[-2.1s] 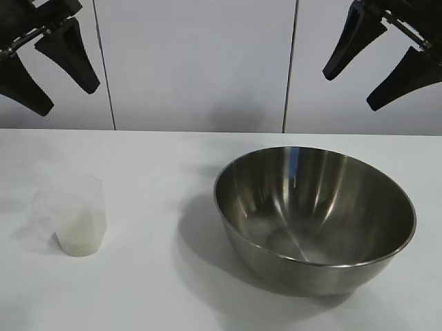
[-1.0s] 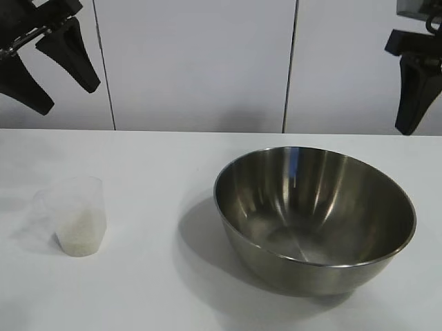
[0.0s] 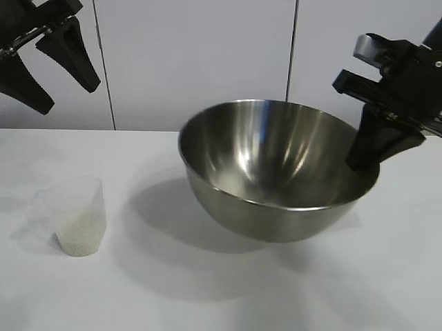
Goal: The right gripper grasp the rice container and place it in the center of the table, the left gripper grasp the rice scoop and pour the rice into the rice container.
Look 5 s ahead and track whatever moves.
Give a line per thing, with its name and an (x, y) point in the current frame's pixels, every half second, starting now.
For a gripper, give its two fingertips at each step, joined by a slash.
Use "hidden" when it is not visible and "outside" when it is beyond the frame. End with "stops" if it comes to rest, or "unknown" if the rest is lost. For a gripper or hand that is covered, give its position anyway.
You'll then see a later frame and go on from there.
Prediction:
stainless steel bowl: (278, 170) (204, 213) (203, 217) stops
left gripper: (49, 110)/(95, 88) (49, 110)/(95, 88) (49, 110)/(95, 88) (49, 110)/(95, 88) (49, 110)/(95, 88) (49, 110)/(95, 88) (49, 110)/(95, 88) (49, 109)/(95, 87) (47, 97)/(93, 77) (42, 63)/(86, 47) outside
right gripper: (353, 166)/(362, 166) (280, 196)/(301, 198) (265, 179)/(316, 189) outside outside outside outside outside outside outside outside

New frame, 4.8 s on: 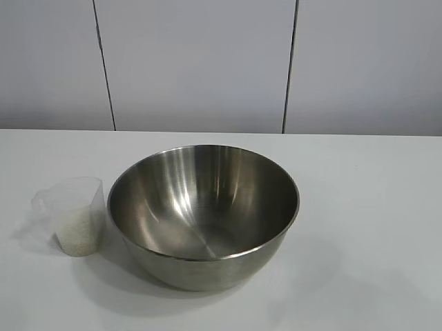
clear plastic rice scoop cup: (74, 215) (74, 215) (74, 215) (74, 215) (74, 215) (74, 215) (74, 215) (64, 216) (56, 208) (46, 110) (95, 80)
left gripper: outside outside outside outside (1, 257)/(21, 228) (17, 255)/(36, 227) (36, 241)/(50, 216) (42, 230)/(44, 207) (41, 219)/(36, 196) (24, 121)/(25, 92) (57, 95)/(84, 45)

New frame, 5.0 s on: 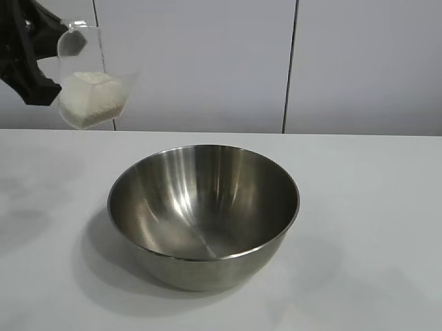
clear plastic rice scoop cup: (93, 78) (117, 103) (140, 127) (135, 119) (121, 101) (117, 88) (128, 67) (138, 46) (137, 29) (75, 29) (24, 33)
left gripper: (56, 94)/(82, 43) (68, 113)/(100, 70) (80, 132)/(119, 97) (73, 121)/(114, 90) (59, 101)/(102, 72) (57, 89)/(98, 61) (78, 80)/(107, 47) (99, 70)/(116, 33) (106, 58)/(115, 19) (43, 30)/(57, 6) outside

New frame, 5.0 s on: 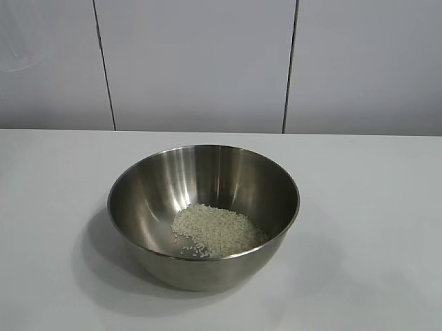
clear plastic rice scoop cup: (21, 33) (15, 44) (14, 120) (30, 192) (34, 208) (39, 222) (40, 223) stops
left gripper: outside outside outside (6, 200)/(6, 179) (9, 220)/(14, 196) (12, 237)/(21, 211) outside outside outside outside outside

